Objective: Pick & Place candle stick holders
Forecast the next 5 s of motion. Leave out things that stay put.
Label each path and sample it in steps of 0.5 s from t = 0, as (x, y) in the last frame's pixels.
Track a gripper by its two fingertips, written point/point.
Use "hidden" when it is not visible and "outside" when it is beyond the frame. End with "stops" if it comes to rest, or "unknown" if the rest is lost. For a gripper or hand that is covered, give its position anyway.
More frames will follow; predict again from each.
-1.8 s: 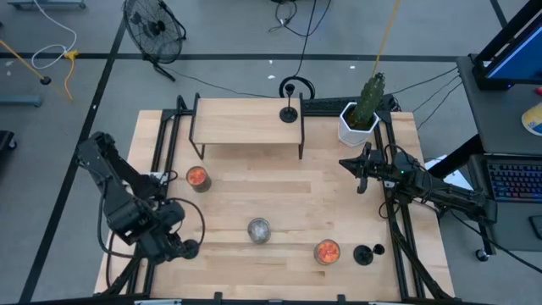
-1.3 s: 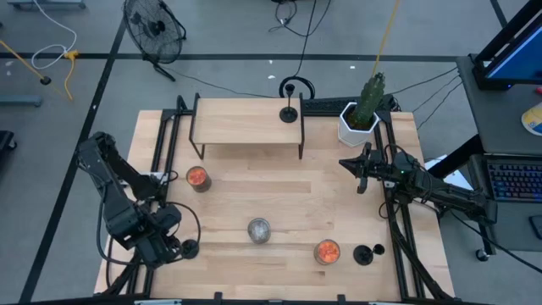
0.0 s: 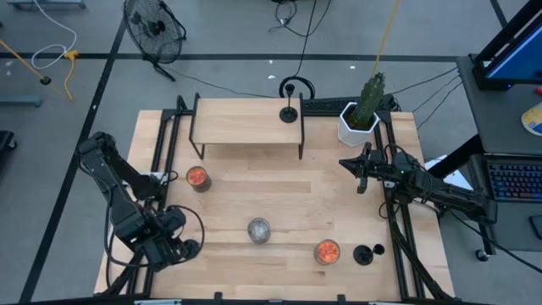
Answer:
black candlestick holder: (185, 248) (185, 248) (185, 248) (184, 247) (184, 247) (192, 245) (200, 235) (212, 212) (226, 187) (243, 171) (255, 167)
robot's left gripper: (166, 232)/(175, 243) (166, 232)/(175, 244) (168, 235)/(174, 242) (176, 242)/(177, 242) (183, 243)/(183, 243) (187, 241)/(188, 242) (191, 232)/(191, 232) (204, 205)/(204, 205) (217, 181)/(217, 181) (231, 165)/(231, 165) (244, 159)/(244, 159)
robot's right gripper: (339, 162)/(339, 162) (339, 162)/(339, 162) (339, 162)/(339, 162) (339, 162)/(339, 162) (339, 162)/(339, 162) (339, 162)/(339, 162) (340, 160)/(340, 160) (339, 163)/(339, 163) (321, 162)/(321, 162) (294, 167)/(294, 166) (273, 172)/(271, 163)

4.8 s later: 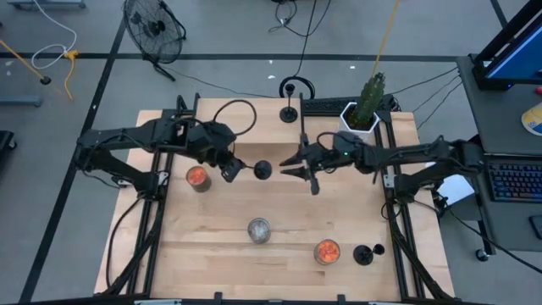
black candlestick holder: (252, 168) (260, 165) (268, 162) (275, 159) (279, 161) stops
robot's left gripper: (241, 161)/(241, 162) (247, 158)/(247, 158) (251, 157)/(251, 157) (260, 154)/(260, 154) (266, 156)/(266, 156) (265, 156)/(266, 156) (265, 155)/(265, 155) stops
robot's right gripper: (280, 171)/(279, 165) (262, 169)/(262, 154) (258, 167)/(259, 151) (258, 166)/(259, 150) (260, 166)/(261, 150) (259, 166)/(261, 150) (259, 163)/(260, 152) (260, 164)/(260, 155) stops

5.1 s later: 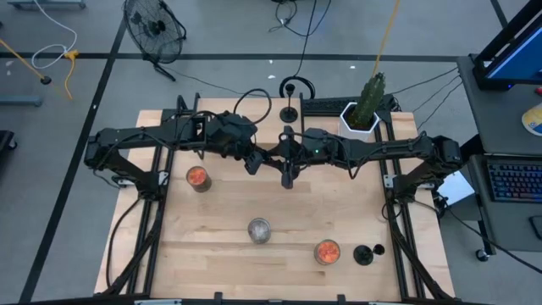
black candlestick holder: (280, 164) (279, 162) (277, 161) (277, 161) (276, 161) (274, 160) (274, 161) (274, 163) (274, 161) (274, 142) (274, 116)
robot's left gripper: (266, 151)/(268, 153) (266, 153)/(267, 153) (267, 153)/(267, 154) (266, 153)/(267, 153) (261, 151)/(261, 151) (261, 152)/(261, 153) (261, 152)/(261, 153) (259, 149)/(262, 154) (251, 144)/(256, 152) (230, 135)/(234, 144) (224, 134)/(228, 144)
robot's right gripper: (260, 162)/(260, 157) (260, 163)/(260, 157) (260, 163)/(261, 158) (261, 164)/(262, 159) (262, 165)/(263, 159) (261, 162)/(261, 160) (261, 162)/(261, 160) (261, 162)/(261, 160) (261, 162)/(261, 160) (265, 131)/(265, 129) (266, 106)/(266, 104)

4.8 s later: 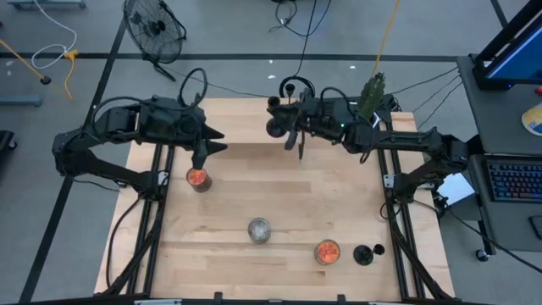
black candlestick holder: (275, 117) (271, 115) (267, 112) (264, 111) (263, 112) (262, 114) (261, 114) (262, 115) (258, 120) stops
robot's right gripper: (268, 107)/(269, 106) (258, 109)/(259, 108) (255, 103)/(256, 102) (258, 98)/(259, 97) (259, 95)/(260, 94) (254, 103)/(255, 102) (254, 103)/(255, 102) (253, 106)/(254, 104) (252, 107)/(256, 102) stops

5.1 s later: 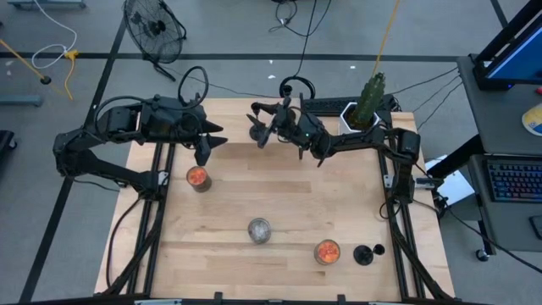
black candlestick holder: (258, 122) (258, 122) (258, 121) (258, 115) (259, 110) (252, 114) (250, 107) (251, 108) (254, 107) stops
robot's right gripper: (247, 113)/(254, 103) (249, 110)/(256, 100) (250, 108)/(254, 103) (249, 102)/(252, 97) (250, 99)/(254, 94) (243, 105)/(246, 99) (237, 98)/(241, 92) (237, 101)/(240, 95) (240, 99)/(243, 93) (241, 99)/(245, 92) (243, 97)/(247, 90)

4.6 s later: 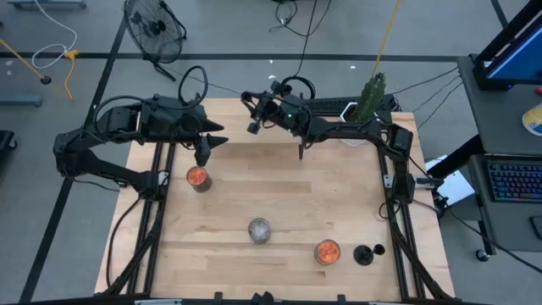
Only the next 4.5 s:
robot's left gripper: (224, 127)/(228, 138) (224, 127)/(228, 138) (224, 127)/(228, 138) (224, 127)/(228, 138) (224, 127)/(228, 138) (224, 127)/(228, 138) (227, 133)/(230, 145) (230, 146)/(231, 157) (232, 160)/(232, 170) (230, 164)/(229, 174)
robot's right gripper: (242, 99)/(245, 92) (243, 96)/(248, 89) (242, 93)/(249, 84) (243, 89)/(250, 79) (244, 85)/(252, 75) (240, 116)/(246, 104) (276, 128)/(276, 128) (324, 167)/(324, 167) (364, 210)/(364, 210) (377, 222)/(377, 221)

